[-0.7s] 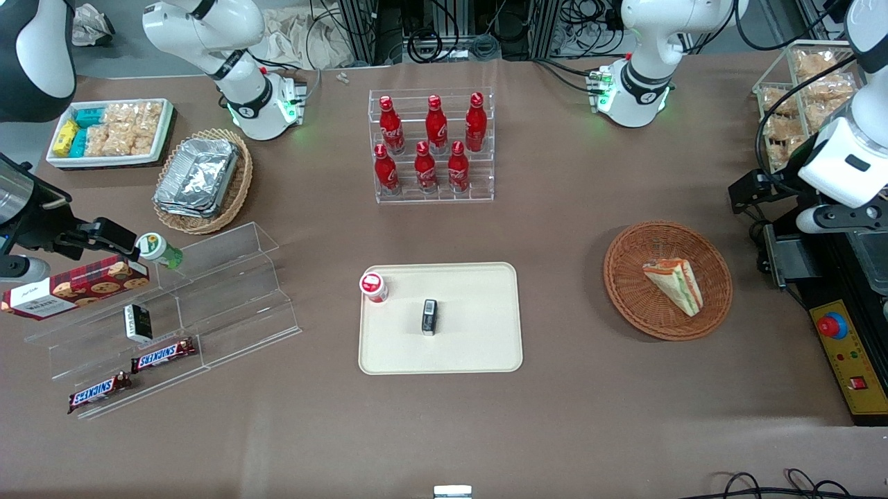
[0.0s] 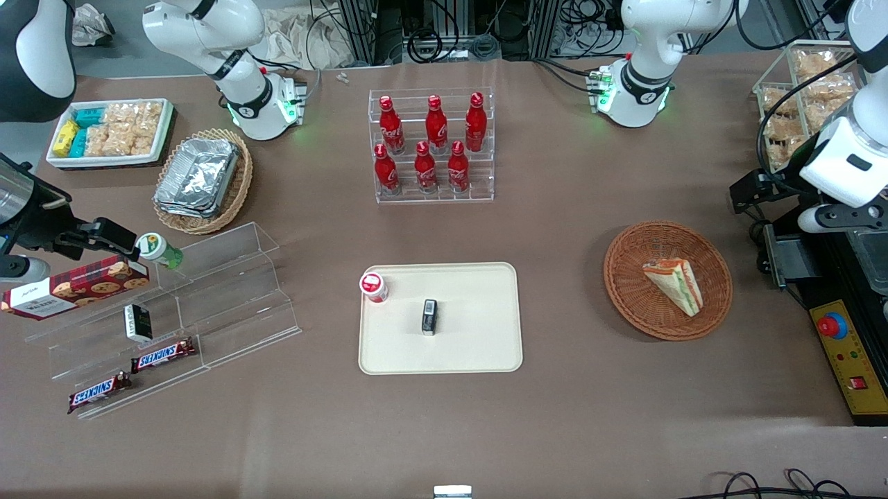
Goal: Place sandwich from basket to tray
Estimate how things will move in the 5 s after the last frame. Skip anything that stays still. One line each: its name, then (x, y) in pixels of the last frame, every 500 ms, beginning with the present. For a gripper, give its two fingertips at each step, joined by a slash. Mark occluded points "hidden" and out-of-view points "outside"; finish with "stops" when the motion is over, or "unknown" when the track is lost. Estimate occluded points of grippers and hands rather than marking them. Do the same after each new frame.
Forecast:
wrapped triangular sandwich: (676, 284) (676, 284) (676, 284) (676, 284) (676, 284) (676, 284) (676, 284) (678, 283) (681, 282) (709, 255) (686, 246)
gripper: (736, 209)/(795, 205) (733, 216)/(787, 202) (713, 226)/(750, 198) (711, 244)/(740, 216) (689, 261)/(718, 236) (678, 274)/(707, 252) (669, 282)/(697, 261) (664, 285)/(689, 266) (670, 283)/(681, 275) (704, 245)/(712, 241) (687, 234)/(697, 232)

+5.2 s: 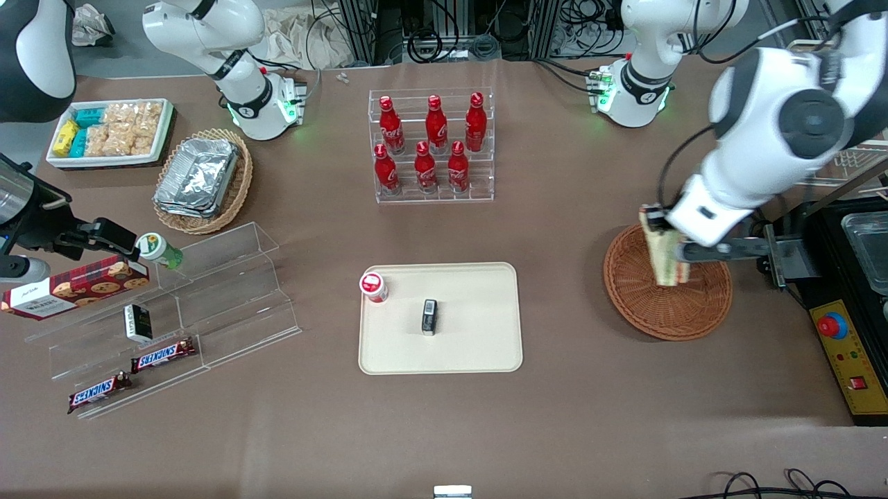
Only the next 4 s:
wrapped triangular sandwich: (665, 248) (609, 266) (553, 285) (514, 302) (504, 313) stops
gripper: (658, 232)/(668, 231) (582, 233)/(592, 234) (532, 258)/(541, 259) (505, 291)/(513, 292) (499, 303)/(507, 304) (487, 306)/(514, 310) (497, 310)/(540, 312) (583, 275)/(632, 274) (693, 236)/(748, 232)

